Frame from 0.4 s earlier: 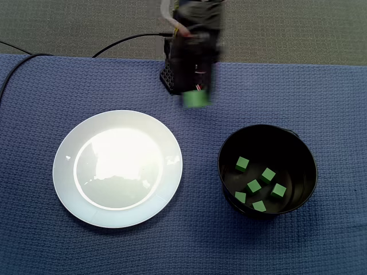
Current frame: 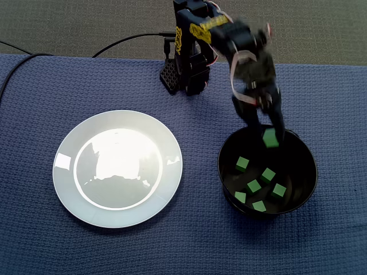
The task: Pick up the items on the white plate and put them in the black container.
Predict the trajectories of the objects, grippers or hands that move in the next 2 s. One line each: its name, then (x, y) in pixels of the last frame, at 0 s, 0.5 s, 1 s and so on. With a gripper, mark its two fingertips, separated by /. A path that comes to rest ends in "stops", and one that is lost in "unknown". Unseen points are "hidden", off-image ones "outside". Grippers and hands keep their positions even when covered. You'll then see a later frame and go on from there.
green cube: (271, 138) (256, 168) stops
green cube: (268, 175) (272, 177) (275, 178) stops
gripper: (265, 142)/(267, 142) (250, 160)/(264, 163) (225, 102)/(238, 99) (184, 111)/(184, 111) (180, 121)/(180, 121)

